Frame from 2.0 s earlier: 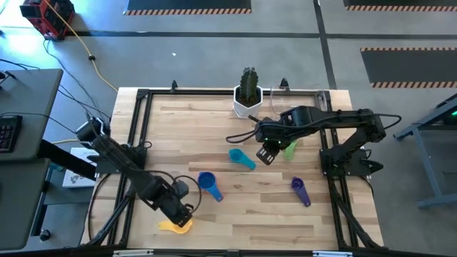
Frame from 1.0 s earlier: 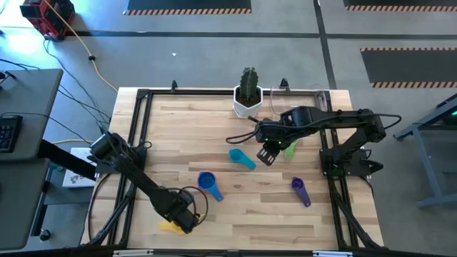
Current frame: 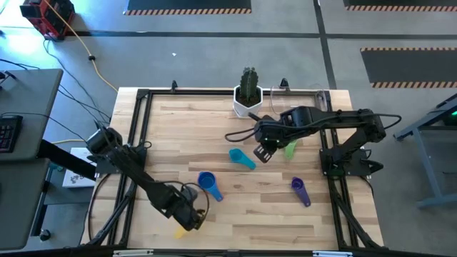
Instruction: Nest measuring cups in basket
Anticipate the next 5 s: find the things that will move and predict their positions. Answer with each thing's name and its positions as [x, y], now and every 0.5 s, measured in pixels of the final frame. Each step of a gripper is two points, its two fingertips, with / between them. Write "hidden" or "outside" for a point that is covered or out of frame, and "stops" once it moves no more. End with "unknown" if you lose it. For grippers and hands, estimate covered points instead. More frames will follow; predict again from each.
yellow measuring cup: [187, 224] [185, 209] [178, 194] [176, 180] [173, 170] [172, 168] [171, 167] [173, 166] [181, 168] [192, 173] [202, 182]
robot's left gripper: [190, 215]/[190, 215] [190, 204]/[190, 204] [176, 185]/[176, 185] [175, 173]/[175, 174] [171, 163]/[171, 163] [169, 160]/[169, 160] [169, 160]/[169, 160] [170, 159]/[170, 160] [177, 162]/[177, 163] [185, 169]/[185, 169] [196, 179]/[196, 179]
robot's right gripper: [264, 146]/[268, 142] [253, 158]/[256, 154] [240, 173]/[244, 170] [230, 182]/[234, 179] [225, 188]/[229, 184] [223, 192]/[227, 189] [215, 200]/[219, 197] [215, 205]/[219, 201] [224, 186]/[228, 183] [240, 161]/[242, 156] [244, 153]/[246, 149]

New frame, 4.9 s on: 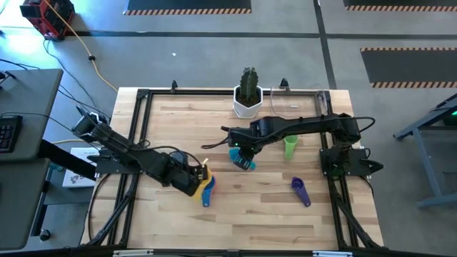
robot's left gripper: [195, 177]/[195, 177] [198, 181]/[198, 181] [198, 179]/[199, 179] [197, 180]/[200, 179] [192, 186]/[198, 187] [184, 189]/[189, 191] [188, 191]/[192, 194] [195, 196]/[199, 199] [198, 197]/[201, 200] [195, 196]/[198, 200] [183, 184]/[185, 189]
robot's right gripper: [244, 153]/[246, 149] [244, 153]/[247, 149] [245, 153]/[247, 149] [245, 154]/[247, 149] [245, 155]/[248, 150] [247, 169]/[250, 165] [247, 176]/[251, 172] [249, 183]/[253, 180] [250, 190]/[254, 186] [250, 190]/[255, 187] [268, 178]/[273, 176]

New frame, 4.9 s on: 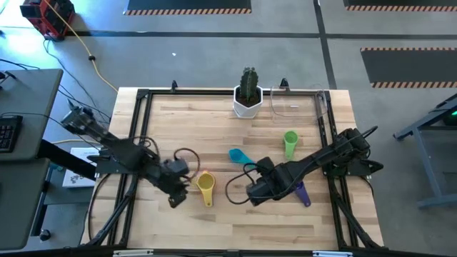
green measuring cup: [290, 143] [290, 143] [290, 143] [290, 143] [290, 143] [290, 143] [280, 147] [267, 153] [239, 160] [221, 170] [213, 181]
robot's left gripper: [186, 188]/[188, 192] [177, 166]/[179, 170] [167, 152]/[169, 156] [162, 145]/[165, 149] [163, 142]/[165, 145] [163, 136]/[166, 140] [163, 133]/[166, 136] [163, 139]/[165, 144] [154, 139]/[155, 144] stops
robot's right gripper: [264, 181]/[269, 178] [269, 162]/[274, 160] [268, 139]/[272, 136] [277, 141]/[282, 139] [281, 139]/[285, 138] [283, 141]/[287, 140] [281, 143]/[281, 143] [261, 150]/[261, 150] [235, 152]/[235, 152] [207, 168]/[207, 168] [204, 183]/[204, 183]

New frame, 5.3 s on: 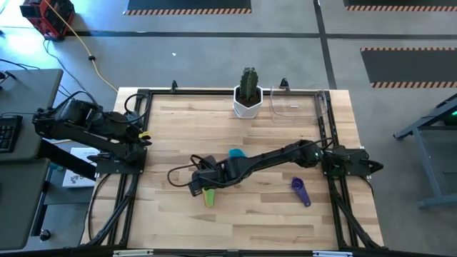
robot's left gripper: [151, 138]/[152, 143] [151, 138]/[152, 143] [151, 138]/[152, 143] [151, 141]/[152, 145] [157, 150]/[158, 154] [169, 169]/[170, 174] [181, 184]/[181, 188] [194, 194]/[194, 197] [201, 198]/[202, 202] [202, 198]/[202, 202] [196, 198]/[196, 202]
robot's right gripper: [204, 182]/[204, 182] [203, 182]/[204, 182] [202, 182]/[205, 181] [197, 195]/[200, 194] [213, 207]/[216, 206] [227, 201]/[230, 200] [220, 201]/[223, 200] [219, 200]/[222, 199] [215, 199]/[218, 198] [217, 199]/[220, 198] [224, 202]/[228, 201]

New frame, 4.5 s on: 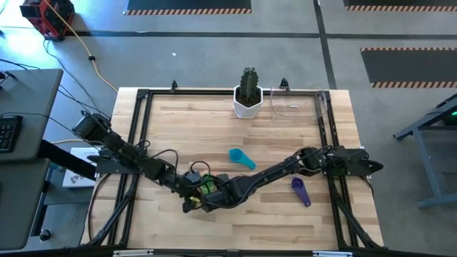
robot's left gripper: [202, 198]/[202, 202] [196, 198]/[196, 202] [185, 181]/[185, 186] [179, 165]/[180, 169] [177, 157]/[177, 160] [177, 151]/[178, 154] [177, 146]/[179, 149] stops
robot's right gripper: [217, 199]/[220, 198] [224, 202]/[228, 201] [242, 193]/[245, 192] [243, 173]/[245, 171] [230, 161]/[231, 158] [229, 158]/[232, 152] [231, 162]/[234, 156] [231, 161]/[234, 156] [232, 162]/[235, 156] [233, 157]/[234, 156] [233, 155]/[233, 155]

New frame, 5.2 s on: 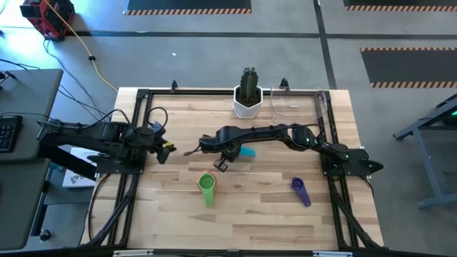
teal measuring cup: [239, 150] [237, 156] [230, 175] [215, 186] [210, 187] stops
robot's left gripper: [174, 145]/[176, 148] [174, 145]/[176, 148] [174, 148]/[175, 152] [174, 151]/[175, 154] [174, 153]/[174, 157] [174, 153]/[174, 157] [174, 153]/[174, 157] [174, 153]/[174, 157] [174, 153]/[174, 157] [173, 153]/[174, 157] [172, 159]/[172, 163]
robot's right gripper: [233, 156]/[233, 156] [230, 161]/[230, 161] [220, 175]/[220, 175] [206, 182]/[206, 182] [203, 179]/[203, 179] [202, 183]/[202, 183] [201, 180]/[201, 180] [202, 182]/[202, 182] [201, 180]/[203, 180] [201, 180]/[204, 181] [215, 201]/[218, 201]

